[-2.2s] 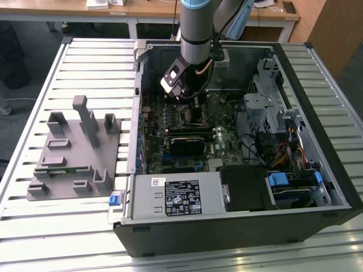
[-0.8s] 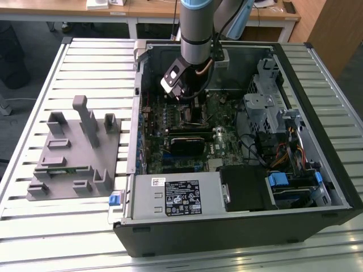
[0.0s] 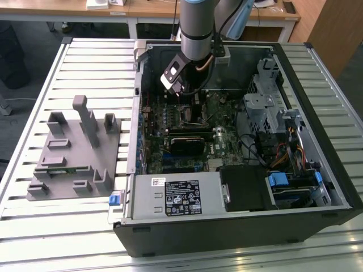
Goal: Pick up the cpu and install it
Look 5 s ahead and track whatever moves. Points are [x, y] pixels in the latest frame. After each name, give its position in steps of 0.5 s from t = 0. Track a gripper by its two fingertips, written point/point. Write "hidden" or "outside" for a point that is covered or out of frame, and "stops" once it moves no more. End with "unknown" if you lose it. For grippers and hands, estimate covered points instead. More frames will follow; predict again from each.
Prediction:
black robot gripper: [193, 118]/[193, 105] [193, 116]/[193, 102] [193, 113]/[193, 100] [193, 111]/[193, 98] [193, 109]/[193, 96] [193, 109]/[193, 96] [193, 108]/[193, 95] [194, 106]/[193, 93] [194, 101]/[194, 88] [195, 95]/[195, 82] [196, 88]/[195, 77]

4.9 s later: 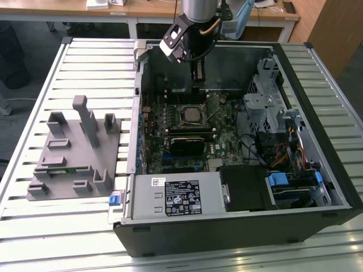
black robot gripper: [196, 89]/[195, 77] [196, 87]/[196, 79] [197, 88]/[197, 83] [205, 87]/[204, 84] [211, 87]/[210, 85] [214, 88]/[214, 86] [218, 89]/[217, 86] [221, 89]/[220, 87] [223, 90]/[223, 88] [226, 91]/[225, 88] [227, 91]/[227, 89]

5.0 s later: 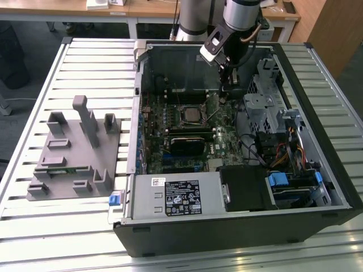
metal CPU socket load plate: [212, 108] [212, 108] [212, 108] [211, 108] [210, 107] [209, 107] [203, 107] [198, 108] [192, 114] stops
black robot gripper: [227, 91]/[227, 89] [228, 92]/[228, 90] [229, 94]/[228, 92] [226, 95]/[226, 93] [224, 96]/[224, 94] [221, 97]/[221, 95] [216, 97]/[216, 94] [211, 96]/[211, 94] [206, 97]/[206, 95] [201, 97]/[200, 95] [197, 100]/[197, 98]

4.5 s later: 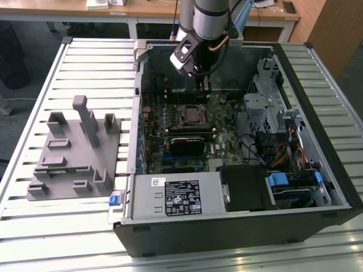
black robot gripper: [201, 97]/[200, 95] [197, 100]/[197, 98] [194, 103]/[193, 100] [191, 106]/[190, 104] [188, 109]/[187, 107] [187, 112]/[186, 110] [186, 114]/[186, 112] [185, 116]/[185, 113] [186, 116]/[186, 114] stops

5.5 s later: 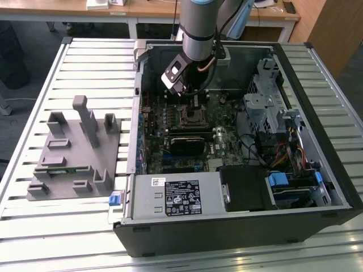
black robot gripper: [190, 116]/[189, 114] [191, 113]/[190, 111] [192, 112]/[191, 109] [193, 112]/[192, 109] [193, 112]/[192, 109] [193, 112]/[193, 109] [194, 110]/[193, 108] [194, 107]/[194, 105] [195, 104]/[194, 102] [195, 101]/[195, 99] [196, 99]/[195, 97]

